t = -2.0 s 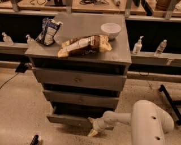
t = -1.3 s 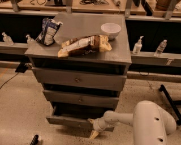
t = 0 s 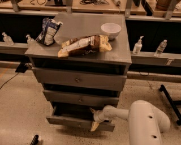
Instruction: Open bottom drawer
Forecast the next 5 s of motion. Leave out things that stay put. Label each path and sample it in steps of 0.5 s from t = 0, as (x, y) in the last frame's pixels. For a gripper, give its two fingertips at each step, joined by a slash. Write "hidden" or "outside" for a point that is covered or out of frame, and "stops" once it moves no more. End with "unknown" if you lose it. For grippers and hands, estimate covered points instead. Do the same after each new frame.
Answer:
robot gripper: (90, 108)/(91, 131) (89, 115)/(90, 128) (90, 119)/(90, 126) (90, 119)/(90, 127) (91, 120)/(91, 128) (91, 120)/(91, 134) (92, 118)/(93, 138) (92, 114)/(93, 138) (89, 110)/(90, 134) (87, 114)/(88, 131) (87, 116)/(88, 130)

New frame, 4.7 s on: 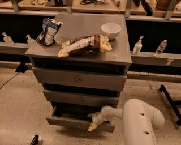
robot gripper: (87, 116)/(88, 130) (88, 117)/(88, 132) (90, 119)/(89, 138) (89, 120)/(89, 138) (89, 120)/(89, 139) (89, 120)/(90, 140) (90, 119)/(92, 143) (89, 115)/(91, 140) (89, 114)/(89, 137) (88, 114)/(88, 135) (87, 116)/(87, 137)

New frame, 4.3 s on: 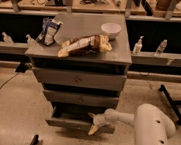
robot gripper: (88, 113)/(89, 134) (87, 116)/(87, 136) (86, 118)/(86, 138) (85, 120)/(85, 139) (85, 120)/(85, 141) (85, 121)/(85, 141) (85, 121)/(85, 142) (85, 121)/(86, 144) (85, 121)/(87, 144) (85, 116)/(88, 140) (86, 116)/(88, 133)

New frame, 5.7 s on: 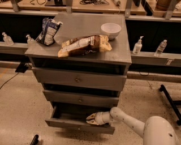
robot gripper: (86, 119)/(87, 121) (86, 120)/(86, 122) (86, 121)/(86, 122) (88, 120)/(88, 121) (89, 118)/(89, 119) (89, 117)/(90, 119) (89, 119)/(90, 120) (90, 120)/(90, 122) stops

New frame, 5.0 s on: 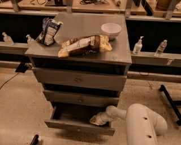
robot gripper: (90, 121)/(90, 122) (90, 121)/(90, 122) (90, 121)/(90, 122) (90, 121)/(90, 122) (91, 117)/(90, 124) (91, 115)/(90, 125) (90, 119)/(90, 123) (89, 118)/(89, 120) (89, 117)/(89, 119) (87, 120)/(87, 122) (85, 123)/(85, 125)

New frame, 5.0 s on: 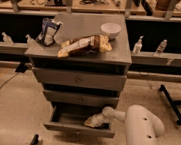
robot gripper: (85, 123)/(85, 125) (84, 123)/(85, 125) (84, 123)/(85, 125) (84, 123)/(85, 125) (84, 123)/(85, 125) (84, 123)/(85, 125) (85, 119)/(85, 126) (85, 123)/(85, 126) (87, 121)/(87, 123) stops

